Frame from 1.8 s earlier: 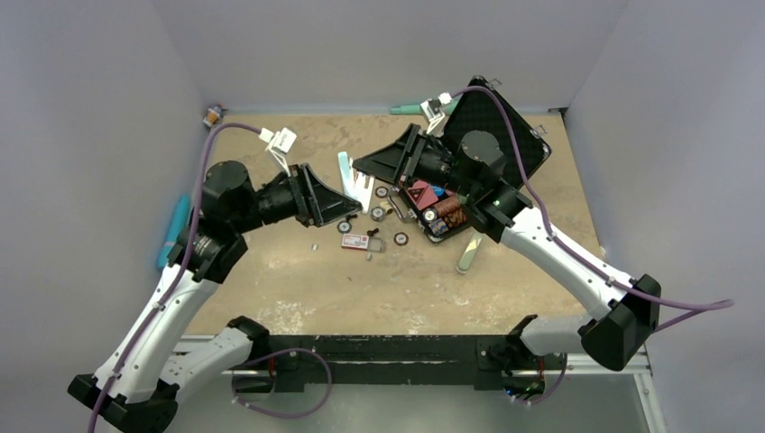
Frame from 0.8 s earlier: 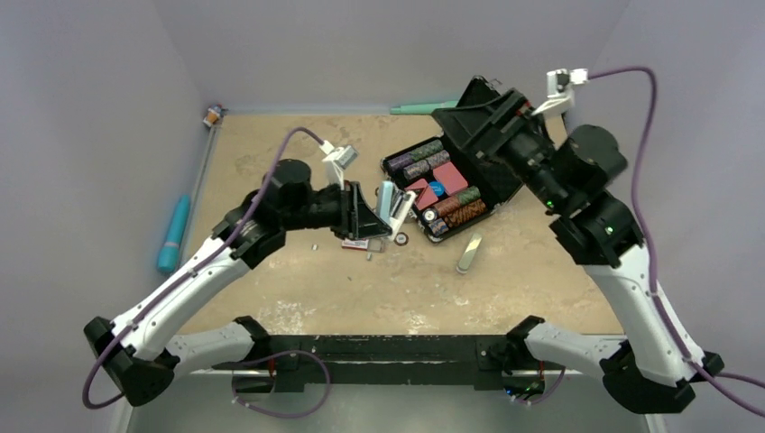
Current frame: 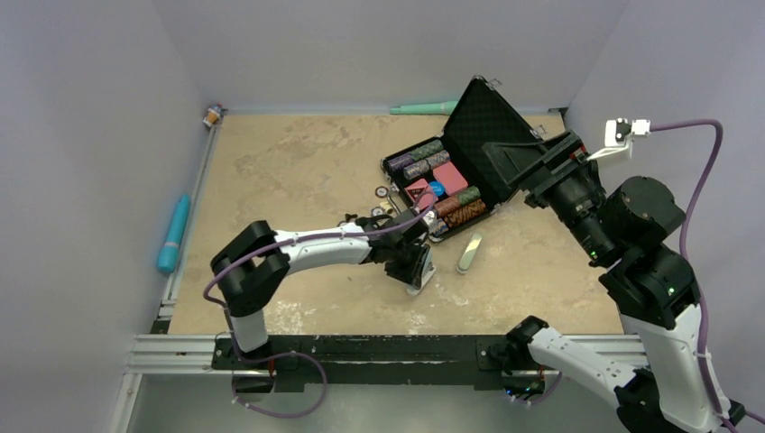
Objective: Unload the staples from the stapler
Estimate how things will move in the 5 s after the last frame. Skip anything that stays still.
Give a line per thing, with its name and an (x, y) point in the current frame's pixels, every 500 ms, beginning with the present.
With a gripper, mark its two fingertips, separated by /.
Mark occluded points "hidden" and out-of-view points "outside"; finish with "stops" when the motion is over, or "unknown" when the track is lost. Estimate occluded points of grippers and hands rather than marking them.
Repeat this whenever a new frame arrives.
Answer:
light blue stapler: (421, 272) (433, 273) (445, 275) (454, 276) stops
robot's left gripper: (411, 282)/(419, 285) (450, 281)/(457, 286) (432, 268)/(456, 284) (353, 252)/(374, 263) (353, 259)/(365, 267) (364, 259)/(372, 264) (365, 256)/(373, 260) (369, 253)/(374, 256) (369, 254)/(372, 256) (371, 254)/(372, 255) (372, 232)/(374, 233)
robot's right gripper: (485, 142)/(504, 157) (485, 145)/(504, 162) (474, 142)/(497, 159) (459, 141)/(481, 156) (439, 144)/(463, 159) (439, 148)/(462, 163) (427, 140)/(453, 155) (420, 139)/(447, 153) (420, 138)/(447, 152) (416, 133)/(444, 147) (417, 131)/(444, 145)

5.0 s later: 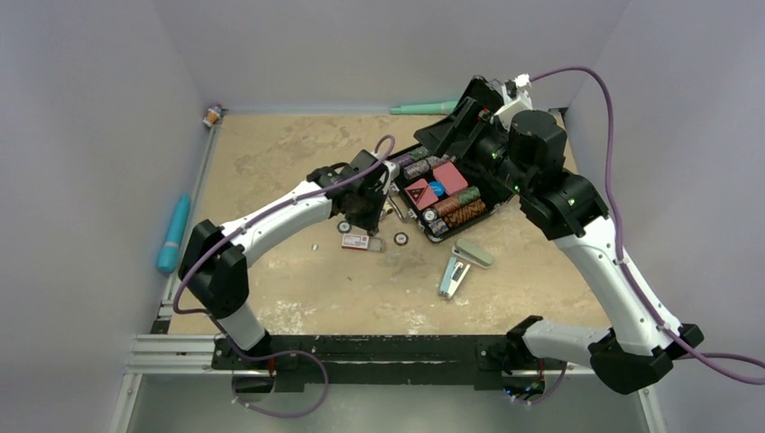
robot's left gripper: (374, 229)/(375, 230) (378, 225)/(380, 226) (372, 234)/(373, 234) (369, 241)/(371, 242) (368, 242)/(376, 244) (364, 236)/(380, 239) (339, 218)/(357, 222) (306, 227)/(324, 230) (307, 240)/(322, 240) (309, 242)/(323, 242) (313, 248)/(325, 247)
robot's right gripper: (417, 132)/(444, 145) (428, 139)/(454, 151) (427, 142)/(454, 155) (425, 140)/(452, 152) (424, 140)/(452, 152) (423, 141)/(452, 152) (431, 147)/(457, 158) (443, 166)/(465, 178) (450, 179)/(468, 192) (430, 179)/(452, 192) (431, 178)/(453, 190)

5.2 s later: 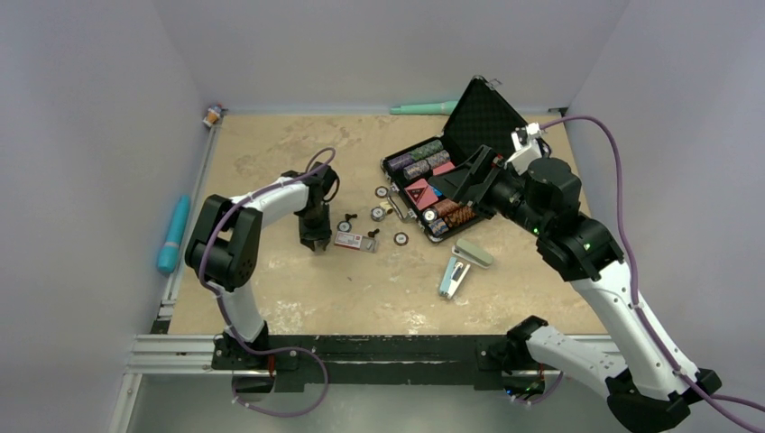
small strip of staples: (318, 246) (318, 245) (319, 243) (320, 245) (325, 243) (334, 240) (342, 236) hidden hidden hidden hidden
robot's left gripper: (315, 249)/(324, 248) (312, 246)/(329, 244) (318, 243)/(325, 242) (319, 244)/(324, 244) (319, 241)/(323, 240) (336, 241)/(339, 242) (344, 236)/(347, 237) (321, 229)/(330, 230) (266, 243)/(297, 236) (222, 286)/(244, 268) (199, 313)/(206, 291)
robot's right gripper: (431, 179)/(453, 190) (427, 177)/(451, 187) (426, 174)/(451, 183) (425, 174)/(450, 183) (424, 174)/(449, 183) (430, 172)/(453, 182) (438, 179)/(460, 190) (424, 177)/(447, 188) (415, 180)/(437, 189) (399, 181)/(421, 190) (389, 178)/(411, 184)

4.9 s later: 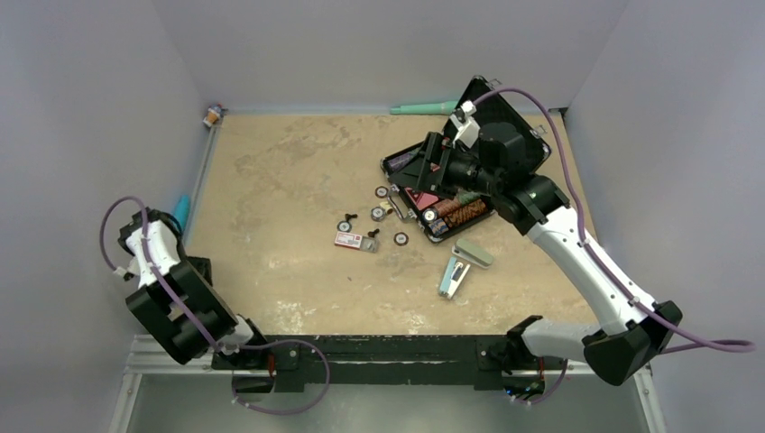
robot's left gripper: (201, 310)/(209, 287) (198, 330)/(203, 305) (192, 323)/(198, 306) (216, 282)/(234, 264) (252, 279)/(271, 270) (264, 261)/(286, 254) (295, 235)/(307, 233) (315, 235)/(319, 235) (320, 235)/(322, 235) (325, 235)/(327, 234) (334, 239)/(336, 239)
robot's right gripper: (390, 178)/(412, 184) (385, 174)/(407, 181) (391, 176)/(413, 181) (389, 183)/(411, 188) (397, 190)/(419, 195) (376, 209)/(401, 212) (386, 232)/(394, 234) (388, 241)/(388, 241) (384, 244)/(384, 244) stops

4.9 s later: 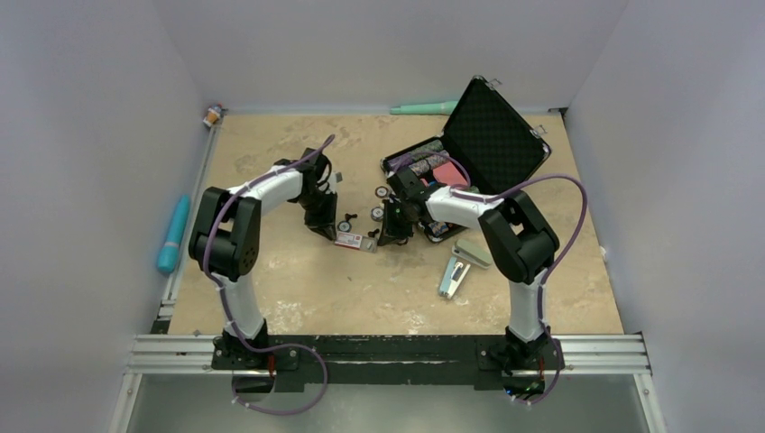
robot's left gripper: (333, 238)/(335, 238) (333, 240)/(334, 240) (329, 240)/(330, 240) (337, 243)/(338, 243) (340, 242)/(342, 242) (346, 245)/(347, 245) (349, 246)/(350, 246) (349, 253)/(350, 253) (331, 247)/(351, 247) (314, 235)/(345, 236) (300, 255)/(330, 258)
robot's right gripper: (380, 243)/(380, 243) (380, 243)/(380, 243) (380, 243)/(381, 243) (379, 244)/(379, 244) (379, 244)/(379, 244) (379, 244)/(379, 244) (379, 244)/(379, 244) (379, 246)/(379, 246) (380, 244)/(394, 244) (386, 220)/(410, 220) (403, 209)/(432, 213)

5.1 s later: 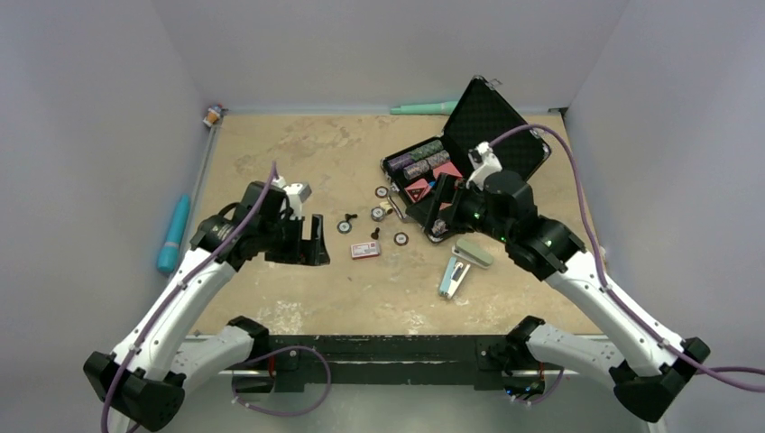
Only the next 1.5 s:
robot's right gripper: (407, 209)/(436, 212) (439, 222)/(461, 222) (457, 245)/(473, 244) (456, 260)/(470, 263)

